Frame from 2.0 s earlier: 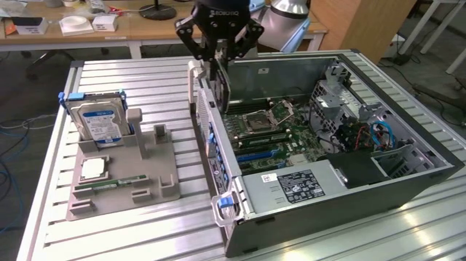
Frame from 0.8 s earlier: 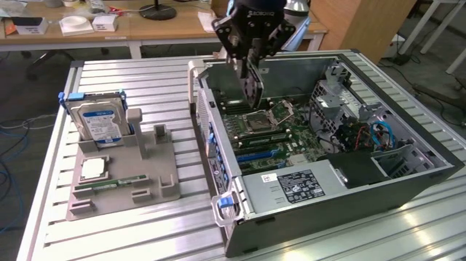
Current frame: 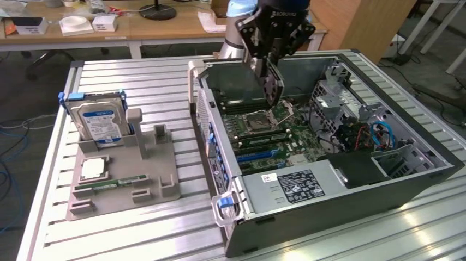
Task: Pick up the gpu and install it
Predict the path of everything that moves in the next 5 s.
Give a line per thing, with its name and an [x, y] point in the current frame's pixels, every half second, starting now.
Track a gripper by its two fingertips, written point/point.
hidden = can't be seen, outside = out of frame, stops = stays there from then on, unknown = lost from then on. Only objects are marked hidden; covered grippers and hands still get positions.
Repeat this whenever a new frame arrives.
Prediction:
graphics card: [269, 77] [282, 75] [292, 74] [299, 73] [300, 73] [300, 73] [300, 73] [299, 73] [298, 73] stops
gripper: [268, 74]/[260, 75] [279, 74]/[271, 74] [290, 73]/[282, 73] [299, 72]/[292, 72] stops

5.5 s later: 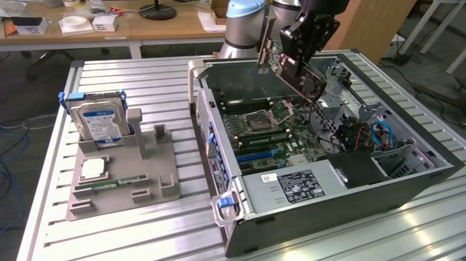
graphics card: [294, 73] [293, 73] [291, 73] [290, 73] [289, 73] [288, 73] [287, 74] [286, 74] stops

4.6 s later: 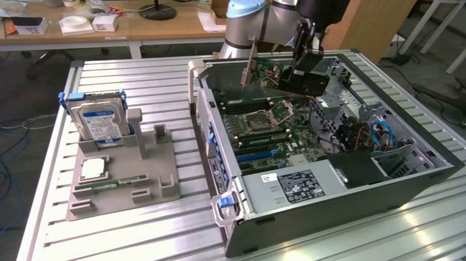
graphics card: [285, 77] [285, 78] [286, 79] [287, 81] [286, 83] [286, 84] [285, 86] [284, 90] [282, 95] [282, 100] [281, 104]
gripper: [292, 78]/[293, 83] [293, 78]/[294, 83] [294, 79]/[296, 84] [295, 80]/[297, 85] [294, 81]/[296, 86] [293, 82]/[296, 87] [292, 83]/[296, 88] [290, 87]/[293, 92] [289, 91]/[293, 97] [290, 98]/[294, 104] [289, 101]/[292, 107]

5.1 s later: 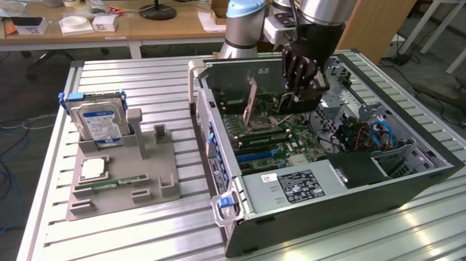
graphics card: [281, 104] [281, 107] [281, 110] [279, 112] [275, 115] [271, 119] [268, 122] [267, 125] stops
gripper: [289, 102]/[292, 107] [289, 104]/[292, 110] [289, 107]/[292, 112] [288, 110]/[291, 115] [283, 113]/[286, 118] [279, 116]/[282, 122] [273, 120]/[276, 125] [273, 123]/[276, 128] stops

